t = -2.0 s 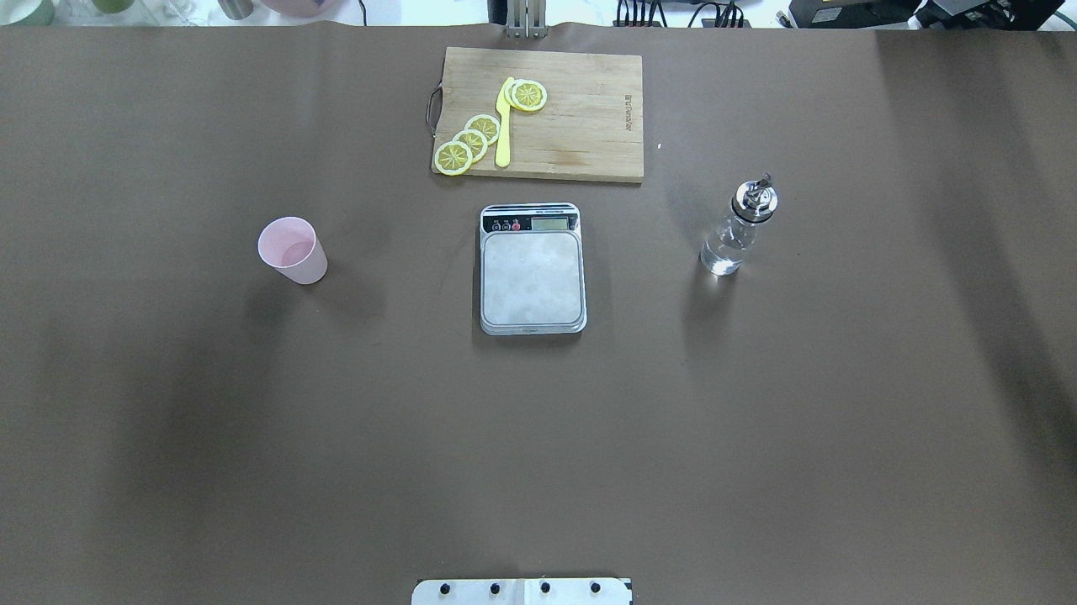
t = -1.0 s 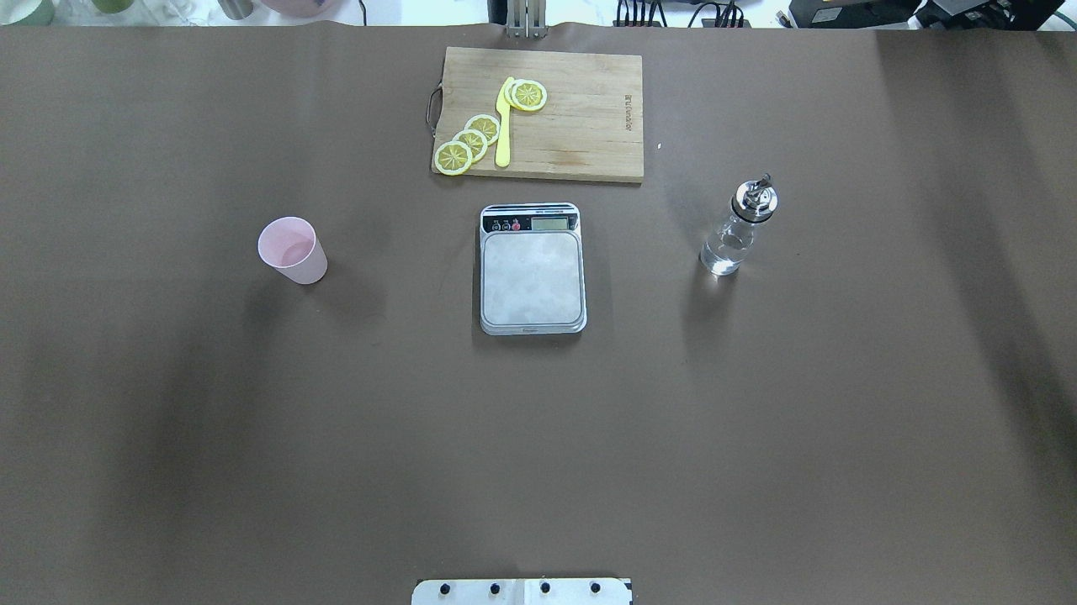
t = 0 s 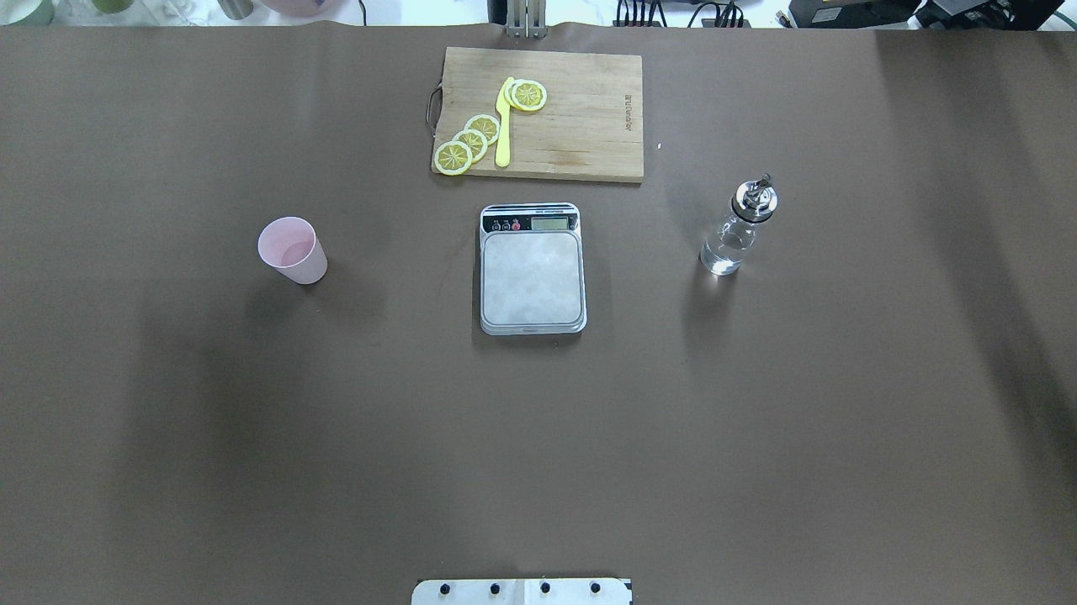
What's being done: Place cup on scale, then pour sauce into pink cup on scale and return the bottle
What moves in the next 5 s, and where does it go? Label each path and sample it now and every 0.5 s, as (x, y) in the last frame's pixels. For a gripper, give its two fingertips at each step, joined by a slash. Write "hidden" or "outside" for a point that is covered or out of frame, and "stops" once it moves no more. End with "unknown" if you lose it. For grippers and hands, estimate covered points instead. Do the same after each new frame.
pink plastic cup: (293, 250) (293, 250) (293, 250) (293, 250) (292, 251) (291, 252) (292, 251) (294, 249) (297, 231) (352, 213) (449, 214)
robot's left gripper: outside (80, 170)/(150, 159) (186, 214)/(253, 204) (246, 252)/(308, 245) (242, 249)/(304, 245) (232, 239)/(294, 234) (229, 243)/(287, 238) (256, 246)/(269, 245) (262, 226)/(263, 226) (311, 208)/(312, 207) (430, 210)/(432, 209)

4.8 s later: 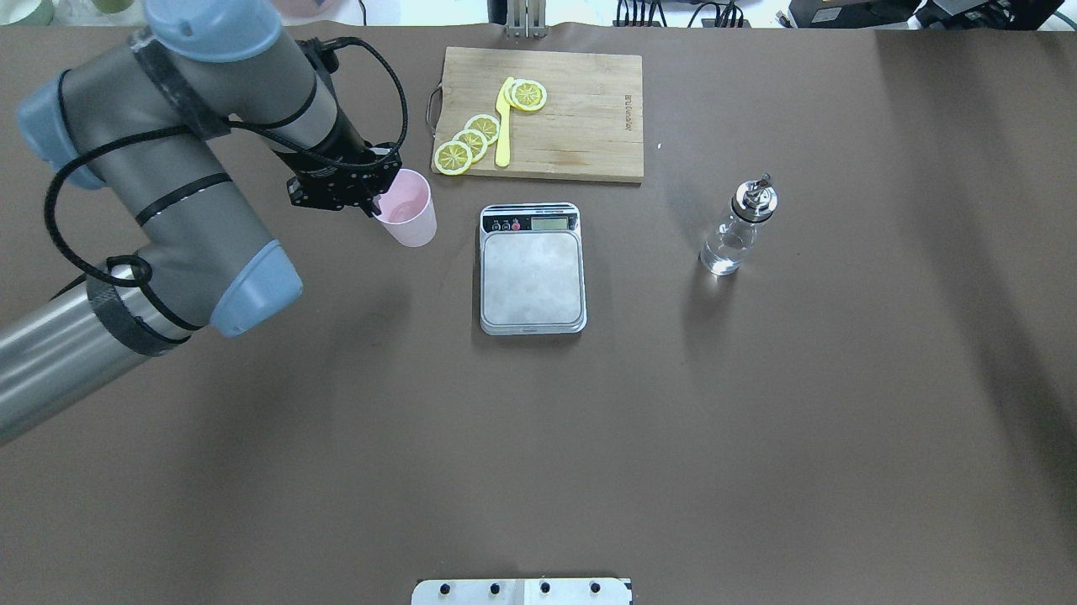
pink plastic cup: (404, 207) (503, 224) (524, 249) (528, 261) stops
robot's left gripper: (374, 209)/(375, 208) (476, 225)/(477, 225) (497, 255)/(498, 254) (500, 262)/(501, 262) (426, 249)/(482, 226) (314, 211)/(384, 190) (241, 197)/(313, 182) (228, 198)/(300, 186) (223, 202)/(295, 193) stops
robot's right gripper: outside outside outside outside (1044, 110)/outside (944, 122)/(1027, 109) (854, 210)/(929, 197) (791, 276)/(861, 263) (741, 280)/(802, 265) (718, 264)/(777, 245) (705, 252)/(764, 232)

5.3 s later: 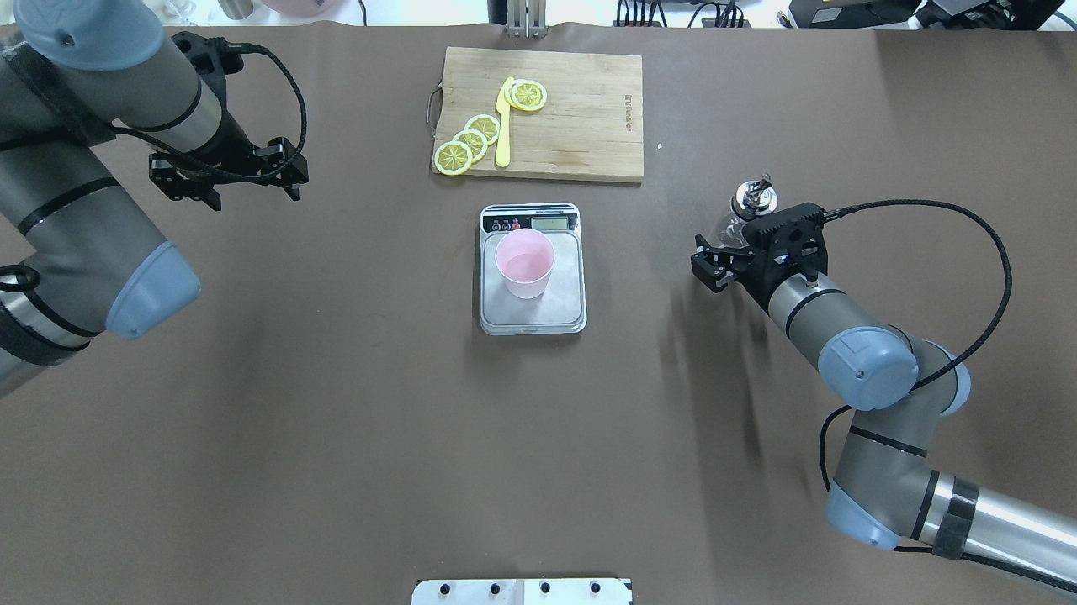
clear glass bottle with metal spout: (737, 229) (733, 225) (713, 214) (688, 199) (662, 202) (654, 212) (657, 210) (657, 203) (658, 196) stops
robot's left gripper: (221, 202)/(293, 193) (224, 200)/(295, 192) (222, 198)/(293, 189) (182, 174)/(255, 171) (117, 156)/(192, 158) (97, 156)/(173, 159) stops
robot's right gripper: (700, 238)/(758, 218) (701, 228)/(755, 210) (686, 208)/(727, 191) (668, 182)/(707, 154) (643, 210)/(671, 177) (643, 213)/(660, 181) (650, 208)/(657, 181) (651, 200)/(654, 175) (651, 194)/(653, 169) (649, 189)/(657, 162) (645, 189)/(669, 160)

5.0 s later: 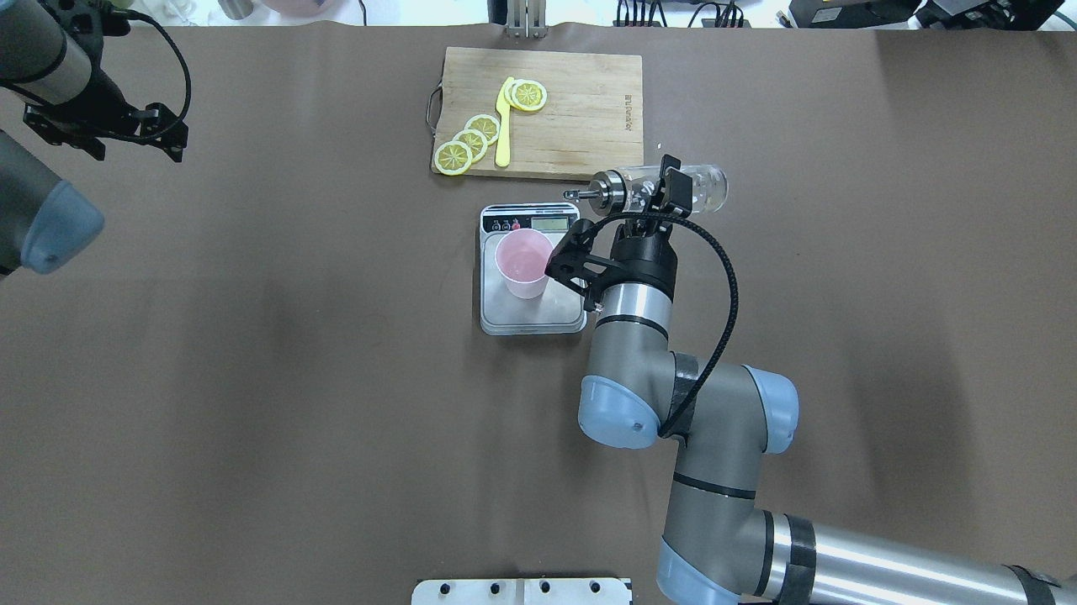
clear glass bottle with metal spout: (656, 190) (689, 165) (759, 171) (809, 188) (800, 224) (811, 250) (813, 260) stops
robot's right gripper: (644, 189)/(670, 161) (673, 162)/(716, 139) (765, 156)/(813, 143) (782, 178)/(827, 179) (772, 215)/(816, 219) (785, 241)/(830, 241) (782, 250)/(841, 249) (771, 263)/(838, 260) (815, 297)/(886, 291) (871, 283)/(947, 267) (1027, 172)/outside

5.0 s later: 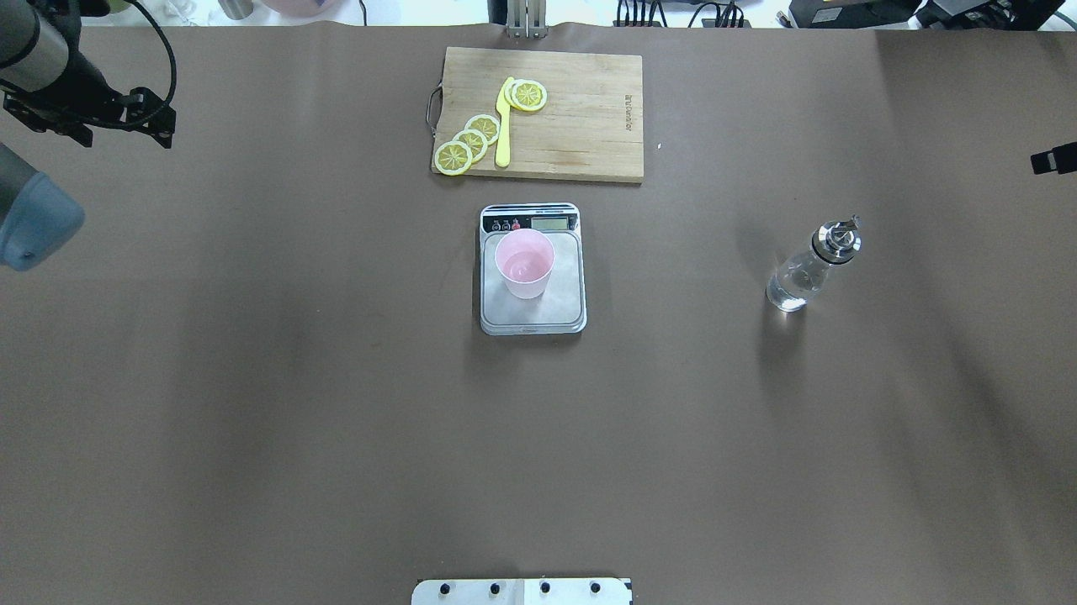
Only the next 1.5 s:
robot's left gripper: (89, 139)/(164, 142) outside/(70, 125) outside outside
robot's right gripper: (1038, 167)/outside outside outside outside

